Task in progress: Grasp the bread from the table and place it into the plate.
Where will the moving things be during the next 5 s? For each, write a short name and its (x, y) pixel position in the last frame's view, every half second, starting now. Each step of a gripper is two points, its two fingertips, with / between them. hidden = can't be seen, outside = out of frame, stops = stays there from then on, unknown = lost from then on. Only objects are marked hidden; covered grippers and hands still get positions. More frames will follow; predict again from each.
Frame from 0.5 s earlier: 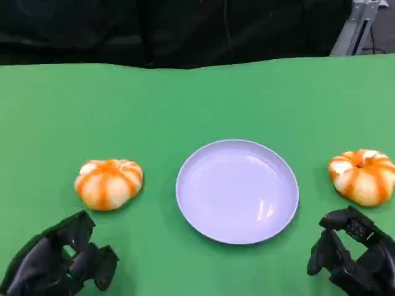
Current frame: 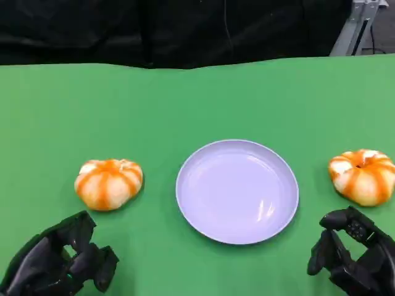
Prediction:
orange striped bread bun: (109, 184) (109, 184) (109, 184) (109, 184) (109, 184) (109, 184) (109, 184) (109, 184) (109, 184) (114, 180) (143, 158)
left gripper: (93, 247)/(81, 242) (106, 232)/(106, 194) (120, 217)/(130, 146) (119, 215)/(127, 149) (118, 212)/(125, 152) (119, 209)/(125, 155) (125, 205)/(130, 157) (126, 205)/(129, 163) (126, 204)/(128, 165) (130, 193)/(127, 161) (157, 175)/(154, 141)

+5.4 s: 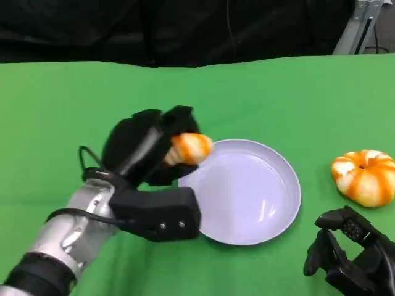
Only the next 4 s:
orange striped bread bun: (183, 150) (220, 189) (226, 191) (230, 198) (234, 205) stops
left gripper: (196, 168)/(196, 131) (232, 208)/(235, 172) (231, 211)/(246, 175) (230, 202)/(240, 158) (229, 192)/(235, 141) (172, 209)/(168, 176) (115, 226)/(101, 212) (87, 245)/(73, 238) (83, 251)/(69, 244)

